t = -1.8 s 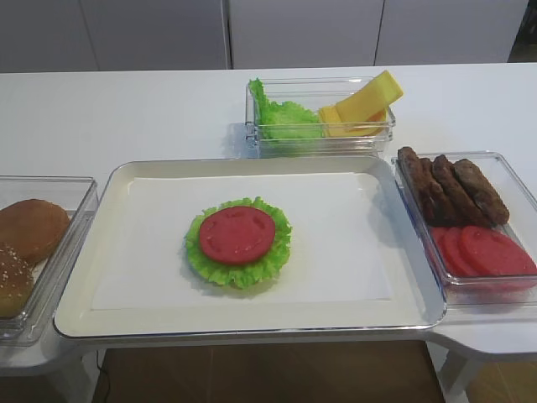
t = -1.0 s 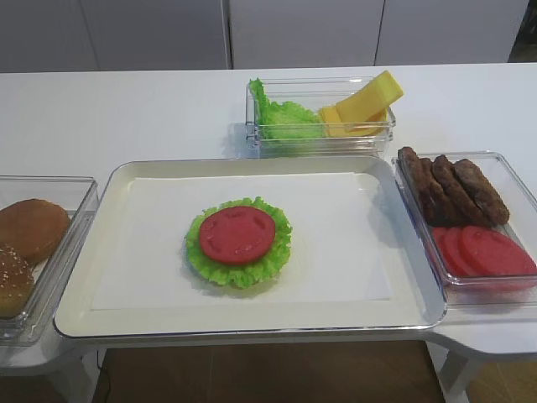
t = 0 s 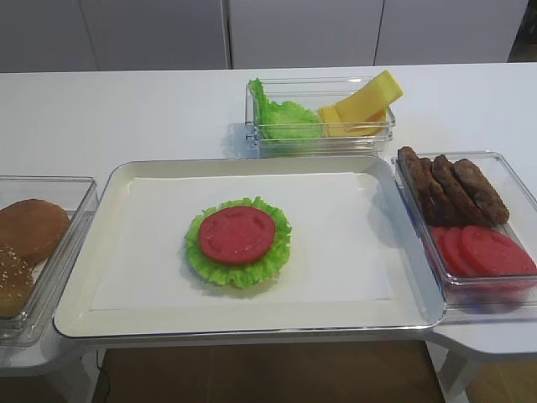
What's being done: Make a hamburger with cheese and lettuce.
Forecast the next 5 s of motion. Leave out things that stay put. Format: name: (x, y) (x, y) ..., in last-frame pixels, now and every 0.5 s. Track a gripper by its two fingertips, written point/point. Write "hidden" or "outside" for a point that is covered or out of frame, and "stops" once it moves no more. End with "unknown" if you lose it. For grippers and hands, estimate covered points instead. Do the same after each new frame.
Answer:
brown meat patty: (417, 185) (417, 185) (417, 185) (417, 185) (417, 185) (419, 185) (421, 185) (422, 180) (424, 144) (357, 152) (304, 172)
robot's right gripper: outside outside (436, 93)/(492, 98) (388, 153)/(427, 151) (396, 162)/(429, 158) (398, 162)/(424, 159) (405, 163)/(417, 161) (407, 158)/(419, 156) (418, 117)/(431, 116) (343, 125)/(357, 122) (252, 151)/(265, 146)

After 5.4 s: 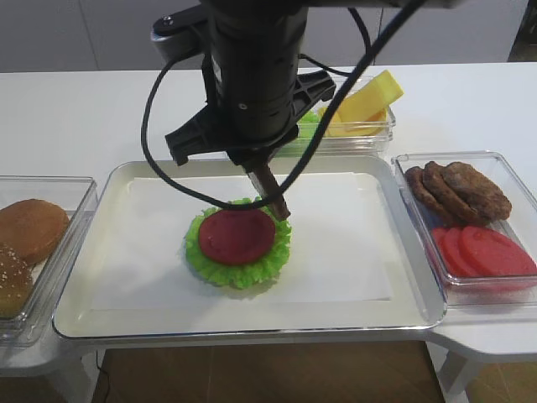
brown meat patty: (265, 186) (264, 189) (262, 192) (261, 195) (258, 193) (261, 197) (257, 203) (254, 208) (252, 213) (248, 219) (237, 234)
robot's right gripper: (246, 163)/(258, 157) (250, 171)/(262, 165) (233, 173)/(245, 166) (237, 173)/(248, 166) (233, 174)/(245, 167) (236, 174)/(247, 166) (233, 185)/(244, 177) (232, 185)/(245, 177) (223, 206)/(256, 185) (213, 218)/(254, 193) (208, 230)/(255, 201)

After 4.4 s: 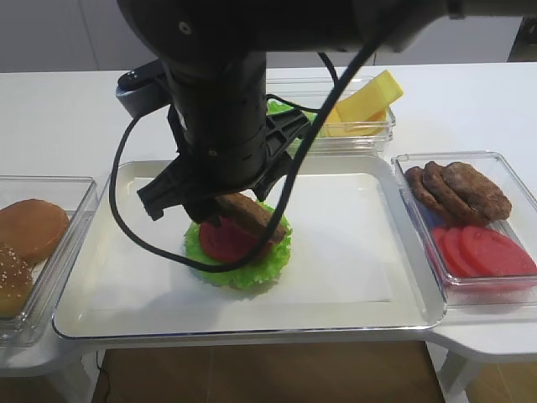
brown meat patty: (249, 217) (239, 232) (231, 243) stops
robot's right gripper: (216, 217)/(254, 194) (208, 229)/(255, 199) (198, 245)/(247, 215) (193, 196)/(248, 168) (268, 118)/(321, 103) (398, 59)/(453, 55) (525, 65)/outside outside outside stops

